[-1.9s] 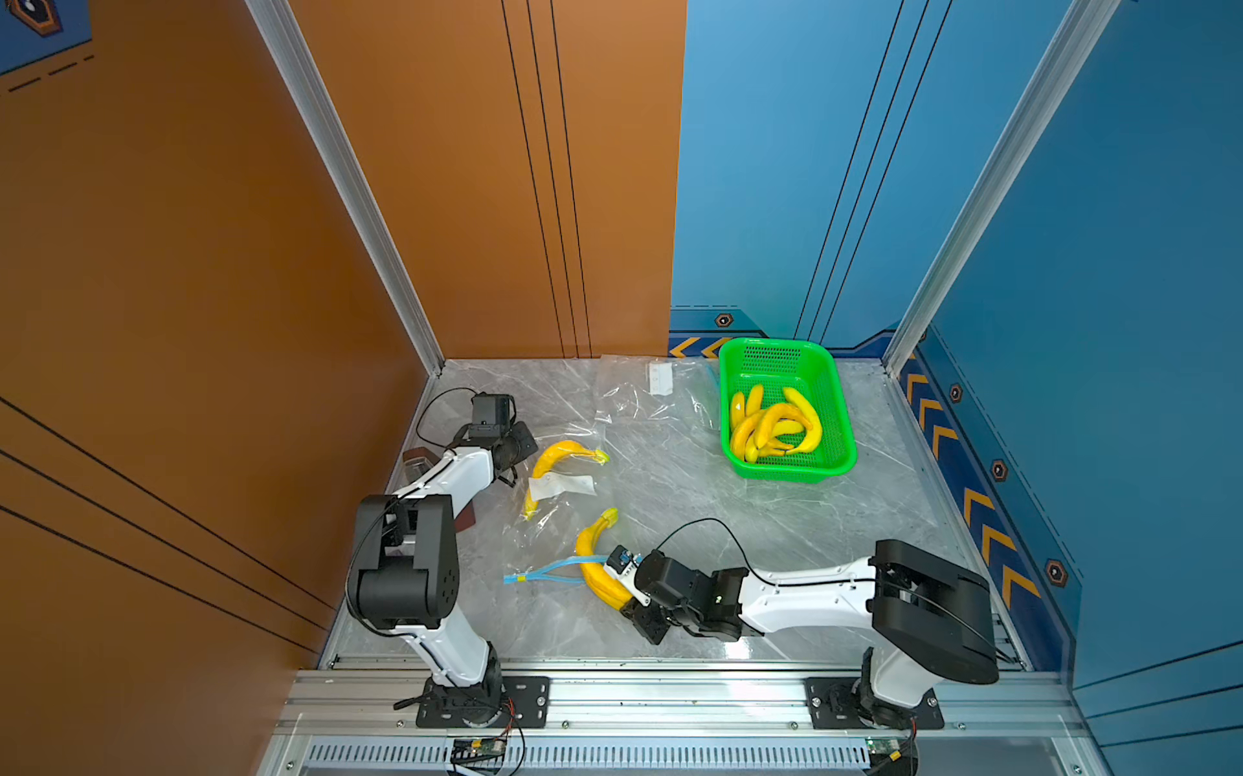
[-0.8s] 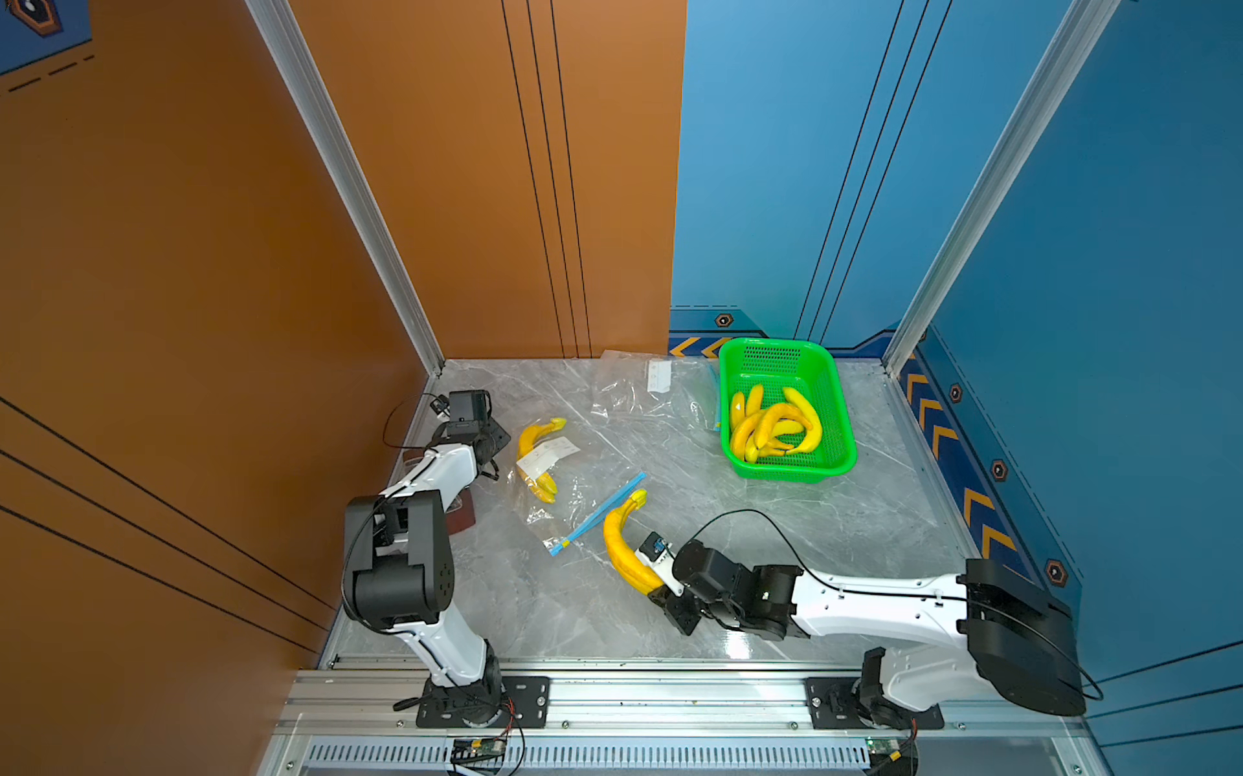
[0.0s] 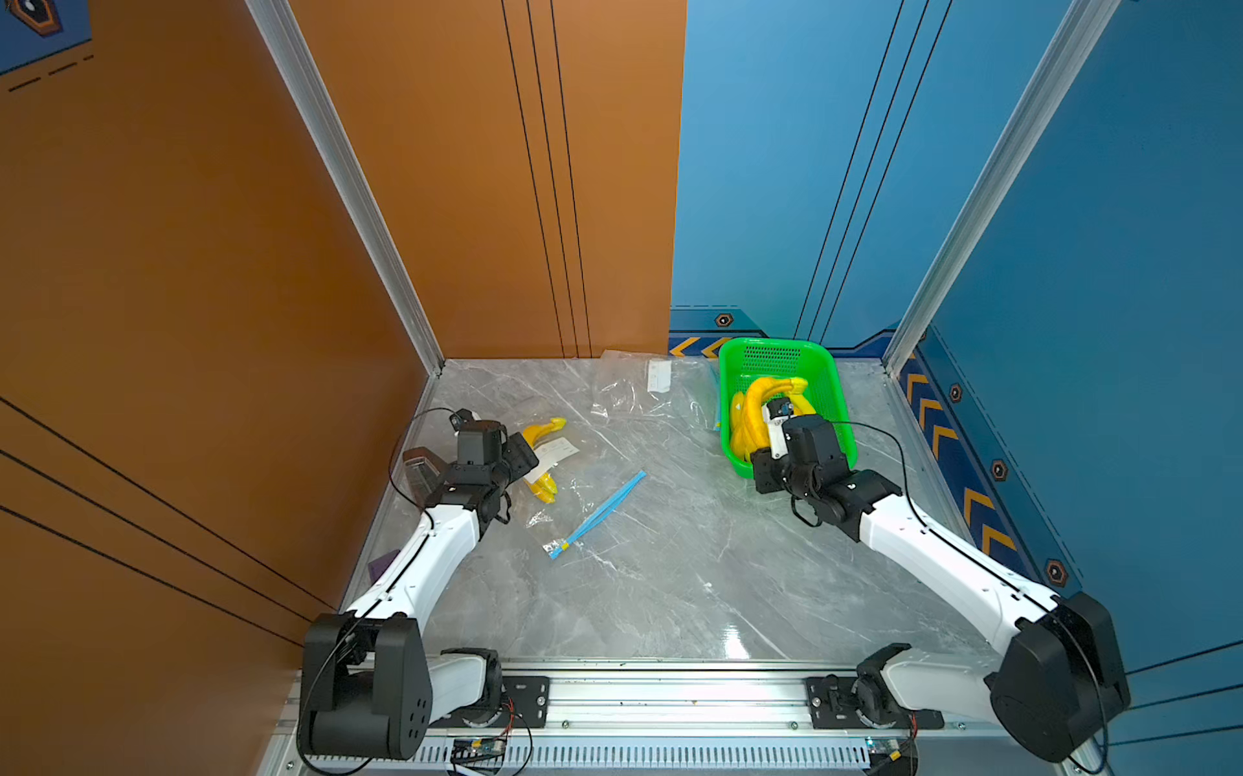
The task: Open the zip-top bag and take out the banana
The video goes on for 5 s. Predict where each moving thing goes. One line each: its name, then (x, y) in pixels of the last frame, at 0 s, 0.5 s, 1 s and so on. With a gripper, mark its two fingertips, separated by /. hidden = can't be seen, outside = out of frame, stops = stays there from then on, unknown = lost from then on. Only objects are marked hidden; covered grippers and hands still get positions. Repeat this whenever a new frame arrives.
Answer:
clear zip-top bag with blue seal: (565, 483) (565, 483) (565, 483) (565, 483) (559, 482) (553, 479) (555, 474) (574, 473) (588, 482) (592, 490) (592, 495)
small yellow banana bunch: (536, 456) (536, 456) (536, 456) (536, 456) (535, 454) (530, 452) (528, 447) (539, 446) (554, 456) (562, 465) (564, 473)
robot's left gripper: (491, 466)/(525, 445) (495, 472)/(529, 451) (496, 472)/(531, 453) (527, 473)/(566, 463) (577, 495)/(621, 512) (575, 495)/(602, 513) (578, 498)/(578, 498) (601, 476)/(601, 476) (623, 487)/(623, 487) (628, 496)/(628, 496) (606, 490)/(640, 500)
robot's right gripper: (752, 457)/(764, 455) (753, 437)/(764, 437) (741, 423)/(753, 425) (731, 422)/(752, 424) (724, 459)/(753, 459) (738, 474)/(768, 476) (721, 494)/(749, 494) (660, 526)/(681, 515) (627, 510)/(644, 497) (612, 507)/(627, 495) (605, 518)/(622, 509)

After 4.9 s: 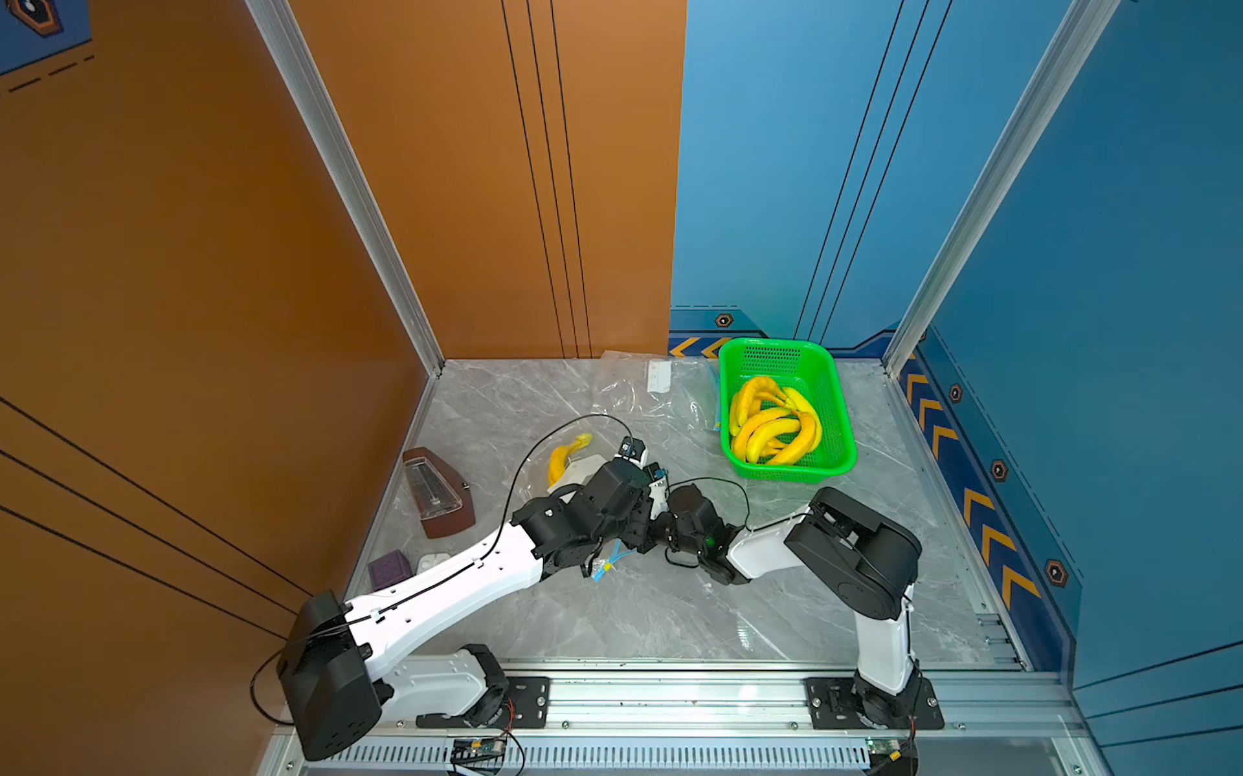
clear zip-top bag with blue seal: (592, 495) (588, 497) (585, 495) (582, 495) (581, 495) (575, 493) (583, 494) (600, 482) (622, 460) (645, 438) (660, 427)
small yellow banana bunch: (563, 471) (569, 479) (567, 479) (574, 479) (577, 479) (571, 483) (581, 485) (609, 484) (650, 483) (691, 481) (688, 508)
robot's left gripper: (624, 496)/(648, 504) (492, 476)/(539, 458) (500, 472)/(529, 459) (537, 478)/(548, 474) (544, 477)/(544, 477) (533, 471)/(533, 471) (559, 473)/(559, 473) (529, 463)/(529, 463) (509, 444)/(509, 444) (514, 447)/(515, 447) (526, 444)/(534, 441)
robot's right gripper: (606, 520)/(623, 510) (604, 519)/(623, 507) (593, 517)/(613, 502) (584, 515)/(605, 500) (582, 518)/(594, 509) (589, 518)/(599, 510) (583, 517)/(599, 505) (601, 526)/(609, 518) (633, 581)/(641, 571) (695, 516)/(706, 509) (697, 543)/(707, 536)

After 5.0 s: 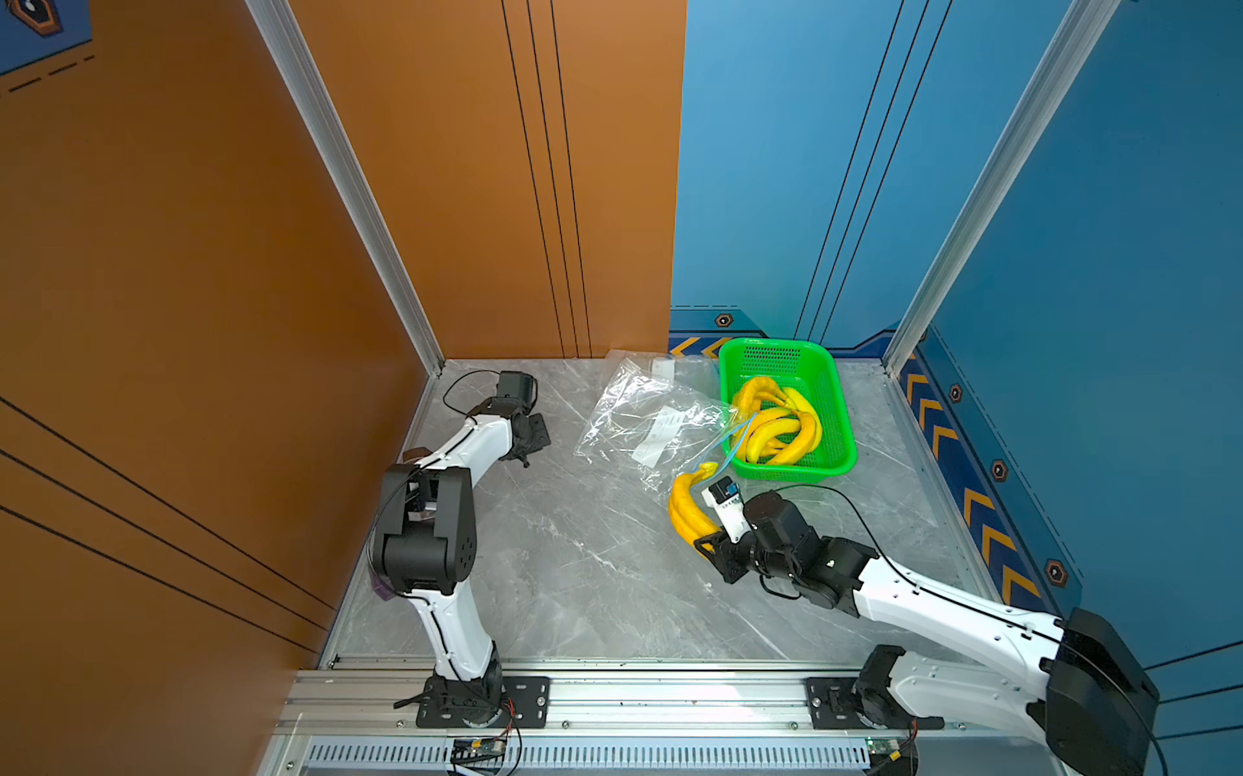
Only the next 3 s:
clear zip-top bag with blue seal: (660, 427) (664, 450) (664, 450) (651, 454) stops
small yellow banana bunch: (688, 508) (779, 429) stops
robot's left gripper: (526, 444)/(534, 441) (556, 436)/(578, 432) (536, 462)/(571, 455) (490, 473)/(539, 462) (470, 486)/(519, 483) (506, 477)/(550, 483) (485, 474)/(531, 471)
robot's right gripper: (697, 543)/(707, 536) (766, 465)/(781, 464) (763, 438)/(785, 441) (785, 422)/(835, 434) (830, 464)/(883, 479) (817, 455)/(868, 463) (817, 448)/(867, 456)

